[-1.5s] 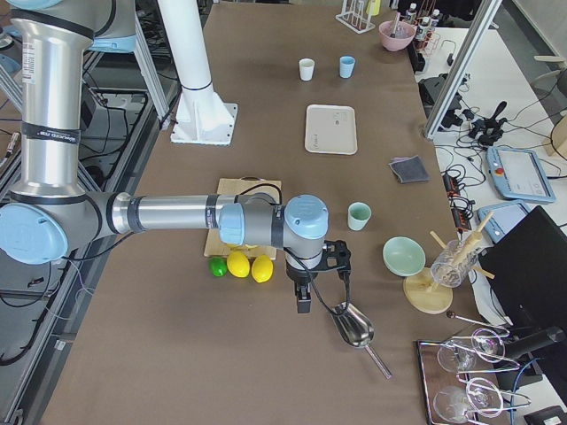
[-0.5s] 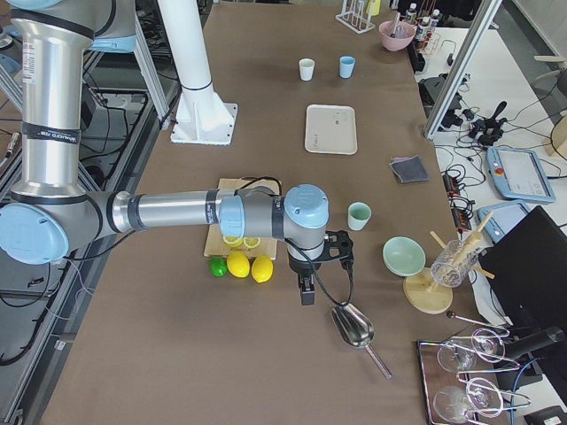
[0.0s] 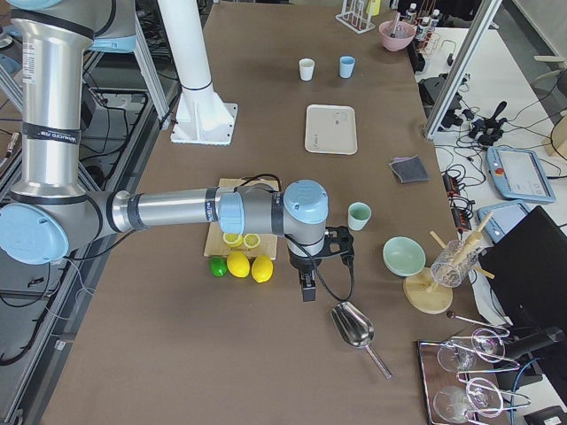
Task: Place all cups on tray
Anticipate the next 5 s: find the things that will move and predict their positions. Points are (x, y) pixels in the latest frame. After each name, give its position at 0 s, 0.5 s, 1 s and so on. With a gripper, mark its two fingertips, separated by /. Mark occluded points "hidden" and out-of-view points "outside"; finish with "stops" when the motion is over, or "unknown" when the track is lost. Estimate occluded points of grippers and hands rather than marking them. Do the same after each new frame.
blue cup: (346, 66) (346, 66) (346, 66) (346, 66) (346, 66) (346, 66) (346, 66) (346, 66) (346, 66) (344, 73) (339, 84)
robot's left gripper: outside outside outside outside outside (347, 5)/(344, 11) (350, 29)/(349, 36) (348, 50)/(346, 56) (345, 61)/(344, 64) (348, 64)/(348, 64) (338, 78)/(339, 78)
robot's right gripper: (303, 265)/(308, 296) (303, 264)/(308, 295) (306, 260)/(311, 291) (320, 248)/(329, 278) (329, 242)/(337, 271) (344, 210)/(349, 236) (343, 196)/(346, 220) (341, 195)/(344, 218) (341, 195)/(343, 218) (339, 196)/(342, 219) (337, 195)/(338, 217)

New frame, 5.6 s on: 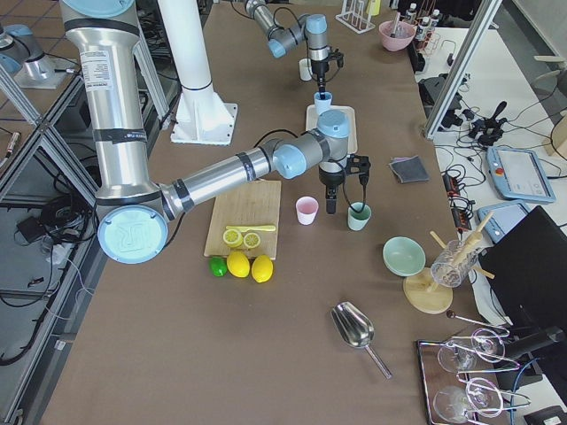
pink cup: (307, 211) (307, 211) (307, 211) (308, 207) (314, 193) (320, 179) (324, 149) (325, 129) (326, 126) (325, 129) (325, 133)
robot's left gripper: (322, 98)/(322, 98) (322, 96)/(322, 100) (337, 65)/(336, 75) (342, 56)/(340, 66) (343, 55)/(341, 64) (339, 44)/(336, 54) (327, 40)/(323, 49) (318, 40)/(315, 48) (317, 40)/(313, 48) (316, 41)/(312, 49) (310, 47)/(307, 55)
robot's right gripper: (332, 190)/(331, 212) (325, 187)/(324, 209) (309, 195)/(308, 217) (303, 206)/(302, 222) (307, 211)/(307, 217) (318, 189)/(318, 190) (327, 150)/(326, 150) (322, 129)/(322, 129) (324, 127)/(324, 128) (327, 123)/(324, 131) (337, 112)/(332, 128)

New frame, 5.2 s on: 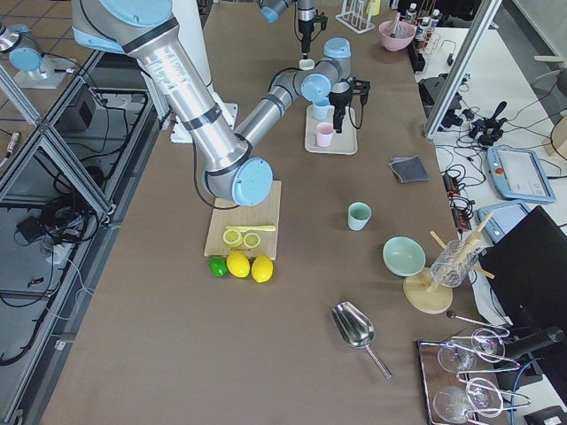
white cup: (307, 69) (307, 69) (311, 72) (319, 78) (331, 90) (344, 103) (346, 105) (346, 105) (346, 105) (346, 105) hidden
green cup: (359, 216) (359, 216) (359, 216) (359, 216) (359, 216) (359, 216) (359, 216) (359, 212) (361, 203) (362, 195) (355, 166)
robot's left gripper: (307, 51)/(304, 59) (305, 60)/(304, 62) (308, 63)/(308, 64) (320, 70)/(320, 70) (339, 84)/(339, 84) (347, 93)/(346, 94) (350, 84)/(348, 93) (358, 57)/(355, 66) (359, 53)/(357, 62) (364, 44)/(361, 53) (368, 23)/(362, 32)
robot's right gripper: (342, 115)/(339, 132) (364, 140)/(364, 159) (378, 175)/(383, 196) (376, 200)/(381, 223) (372, 205)/(377, 227) (369, 207)/(374, 229) (365, 208)/(369, 230) (359, 209)/(361, 230) (355, 222)/(356, 230) (363, 201)/(363, 202) (359, 156)/(358, 157)

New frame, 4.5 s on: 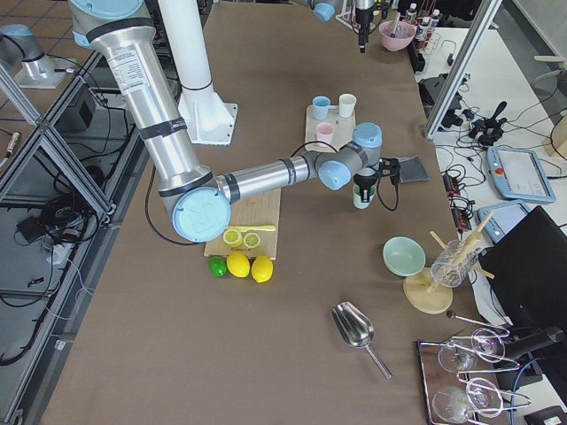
green cup: (362, 195) (355, 166) (347, 137) stops
robot's left gripper: (364, 44)/(361, 53) (368, 23)/(362, 32) (368, 15)/(361, 24) (366, 15)/(360, 24) (366, 15)/(359, 24) (366, 14)/(359, 23) outside/(359, 2) outside outside stops
robot's right gripper: (363, 201)/(363, 202) (359, 156)/(358, 157) (347, 135)/(347, 136) (341, 133)/(341, 133) (345, 128)/(344, 137) (353, 121)/(351, 138) (373, 156)/(374, 175) (369, 209)/(372, 236) (322, 282)/(325, 313) (312, 270)/(316, 300) (302, 271)/(308, 302)

